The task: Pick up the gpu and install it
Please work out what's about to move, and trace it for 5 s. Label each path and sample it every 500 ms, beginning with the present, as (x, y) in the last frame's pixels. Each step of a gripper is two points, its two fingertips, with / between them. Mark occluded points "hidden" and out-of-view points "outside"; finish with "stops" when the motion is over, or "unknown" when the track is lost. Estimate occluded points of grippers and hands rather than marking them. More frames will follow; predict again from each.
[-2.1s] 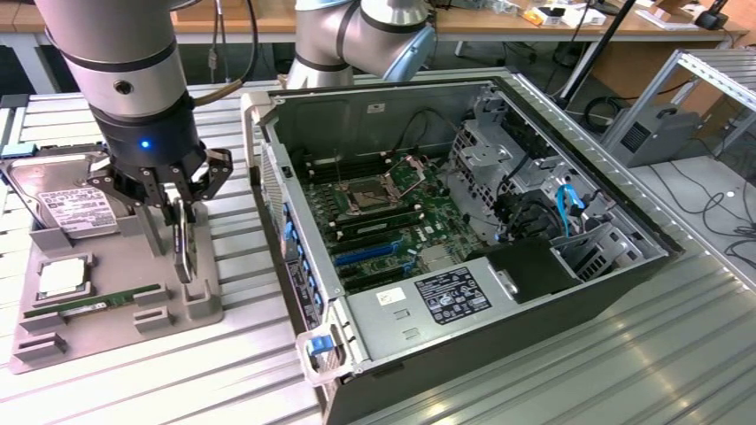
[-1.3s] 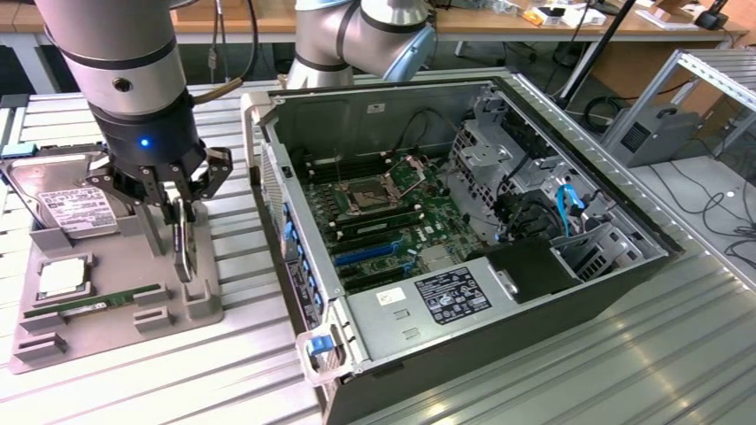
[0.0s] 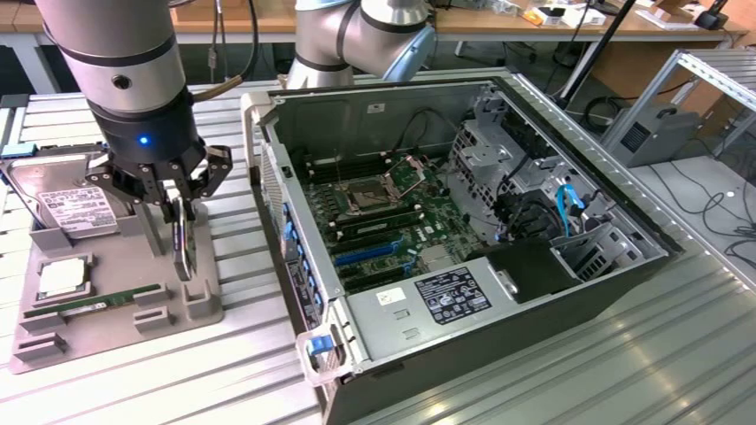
graphics card: (182, 230) (182, 229) (182, 229) (182, 228) (181, 226) (181, 224) (180, 223) (179, 221) (179, 218) stops
gripper: (191, 214)/(174, 216) (190, 213)/(174, 215) (190, 213)/(174, 215) (190, 212)/(174, 214) (190, 211)/(173, 213) (189, 209)/(172, 211) (189, 207)/(172, 209) (188, 206)/(171, 208) (188, 203)/(170, 205) stops

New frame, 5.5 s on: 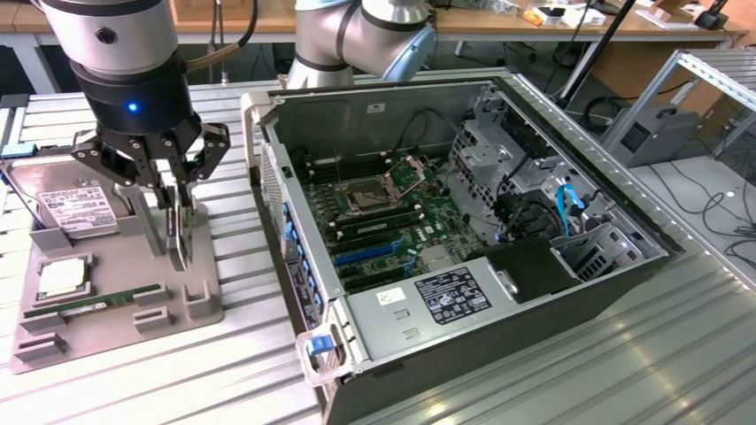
graphics card: (176, 214) (177, 214) (177, 212) (175, 207) (174, 204) (173, 201) (173, 198) (172, 195) (171, 191) (170, 188) (169, 183)
gripper: (186, 200)/(169, 202) (186, 202)/(169, 204) (186, 199)/(168, 202) (185, 196)/(167, 198) (184, 191)/(165, 194) (183, 189)/(164, 191) (182, 186)/(164, 189) (181, 183)/(163, 186) (180, 179)/(161, 181) (179, 175)/(160, 178) (178, 170)/(158, 172)

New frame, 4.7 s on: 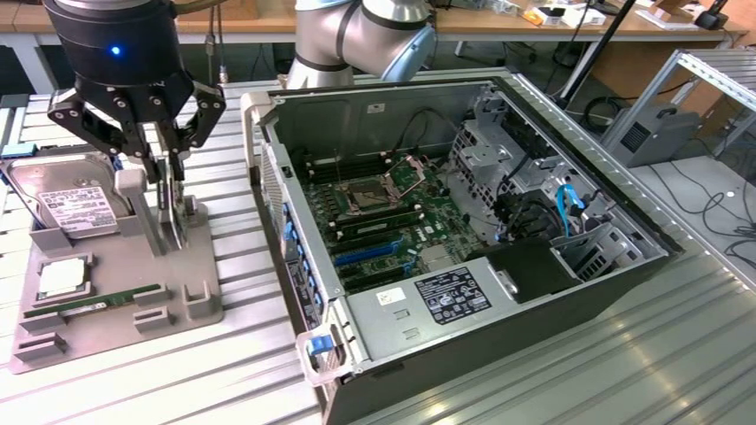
graphics card: (170, 187) (168, 181) (167, 177) (165, 174) (164, 170) (163, 166) (162, 163) (161, 158) (159, 154) (157, 150) (155, 146)
gripper: (179, 174)/(160, 176) (177, 168)/(158, 170) (176, 164)/(156, 166) (175, 160)/(155, 162) (174, 155)/(154, 157) (173, 151)/(152, 153) (172, 148)/(151, 150) (170, 143)/(149, 145) (169, 138)/(148, 140) (168, 132)/(146, 134) (167, 129)/(145, 131)

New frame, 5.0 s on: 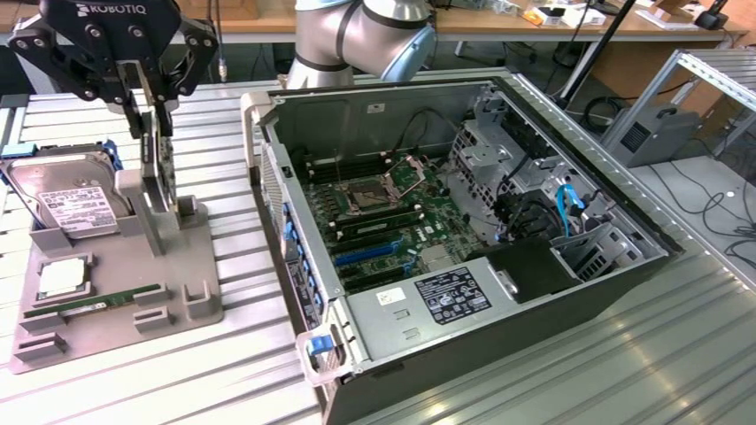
graphics card: (155, 146) (161, 146) (167, 145) (172, 145) (178, 144) (183, 143) (188, 142) (194, 142) (198, 141) (202, 139) (205, 138)
gripper: (167, 129)/(145, 131) (167, 129)/(145, 131) (167, 129)/(146, 131) (176, 128)/(155, 130) (187, 127)/(166, 129) (194, 126)/(173, 128) (198, 126)/(178, 128) (205, 125)/(184, 127) (209, 125)/(188, 126) (212, 124)/(192, 126) (216, 124)/(196, 126)

